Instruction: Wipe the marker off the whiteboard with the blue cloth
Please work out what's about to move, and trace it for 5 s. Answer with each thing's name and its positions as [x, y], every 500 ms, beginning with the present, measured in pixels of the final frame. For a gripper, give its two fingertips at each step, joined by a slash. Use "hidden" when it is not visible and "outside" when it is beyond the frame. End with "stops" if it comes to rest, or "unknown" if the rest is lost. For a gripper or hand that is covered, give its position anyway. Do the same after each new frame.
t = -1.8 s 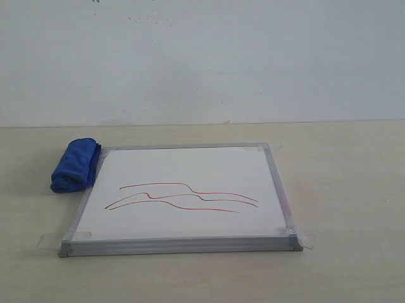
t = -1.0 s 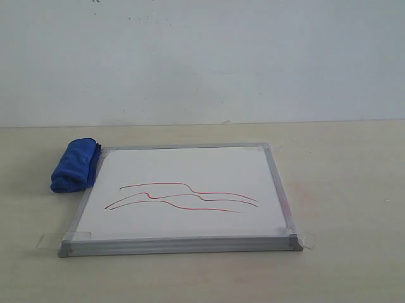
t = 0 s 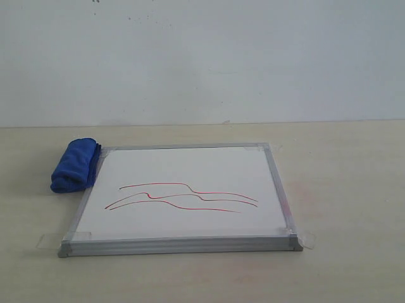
robot's left gripper: outside outside outside outside [4, 39]/[6, 38] [25, 105]/[28, 105] [46, 150]/[48, 150] [55, 125]/[57, 125] [47, 122]/[76, 117] [58, 152]/[88, 147] [63, 163]/[91, 158]

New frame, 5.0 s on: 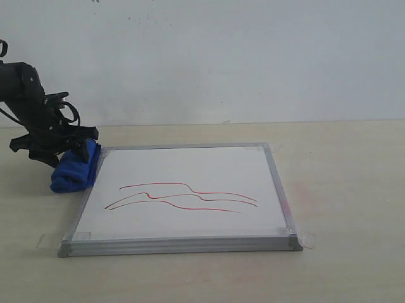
blue cloth: [76, 165] [78, 164] [74, 150] [79, 126] [138, 129] [221, 179] [252, 209] [232, 197] [221, 193] [224, 204] [185, 205]
robot's left gripper: [63, 163]/[91, 158] [79, 161]/[97, 156] [82, 158]/[90, 156] [69, 116]/[78, 114] [144, 123]/[152, 123] [227, 169]/[235, 172] [256, 207]/[265, 212] [217, 184]/[225, 188] [229, 192]/[237, 195] [233, 206]/[241, 210] [178, 205]/[186, 206]

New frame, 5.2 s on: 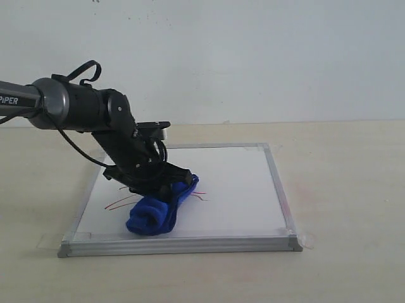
blue cloth: [162, 205] [202, 206] [213, 199] [174, 187] [188, 190] [164, 176] [180, 189] [129, 188] [149, 195] [135, 199] [151, 202]
robot's left gripper: [162, 202]/[170, 202] [204, 204]/[212, 206] [213, 198]/[221, 199] [147, 179]/[154, 179] [211, 191]/[220, 192] [160, 169]/[167, 169] [195, 190]/[202, 191] [132, 187]/[140, 186] [155, 190]/[162, 190] [151, 196]/[159, 197] [142, 196]/[150, 197]

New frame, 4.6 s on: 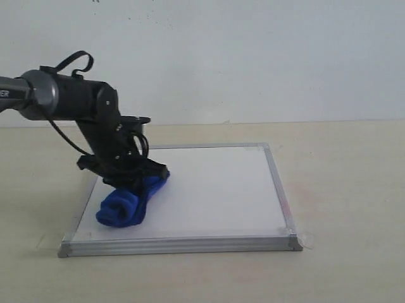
blue cloth: [132, 199] [156, 202] [155, 202] [75, 193] [74, 196] [88, 200] [103, 203] [124, 198] [123, 196] [129, 191] [135, 185]
robot's left gripper: [133, 195]/[141, 196] [166, 198]/[174, 199] [157, 199]/[165, 199] [67, 191]/[76, 190] [106, 179]/[114, 180] [124, 187]/[133, 188] [103, 198]/[111, 198] [127, 192]/[135, 191] [125, 190]/[133, 189] [100, 184]/[107, 182] [140, 180]/[147, 179]

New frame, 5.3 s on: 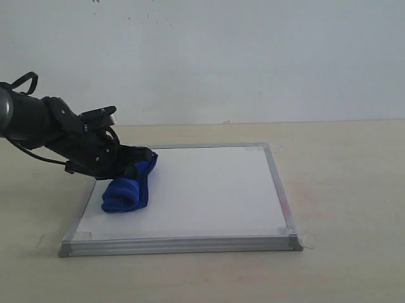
blue cloth: [130, 183] [108, 184] [133, 190] [124, 192] [120, 192] [137, 187] [151, 176] [142, 169] [123, 165] [184, 152] [221, 146]
robot's left gripper: [132, 176]/[139, 175] [101, 177]/[109, 176] [134, 183]/[141, 182] [133, 188]/[141, 187] [100, 188]/[108, 186] [145, 185]/[152, 183] [156, 167]/[163, 164] [143, 164]/[150, 160] [125, 161]/[132, 157] [185, 149]/[191, 144] [233, 145]/[239, 140]

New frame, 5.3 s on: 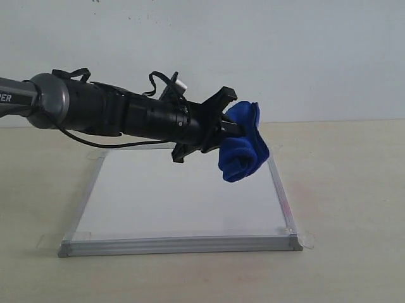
blue cloth: [242, 142] [266, 156] [289, 170] [295, 174] [296, 176] [300, 184] [306, 188] stops
robot's left gripper: [241, 138]/[247, 132] [268, 152]/[275, 147] [282, 163]/[287, 156] [285, 166]/[291, 160] [295, 171]/[301, 165] [294, 176]/[300, 170] [292, 181]/[308, 165] [296, 178]/[311, 161] [311, 150]/[313, 149] [299, 164]/[301, 163] [298, 186]/[299, 185]

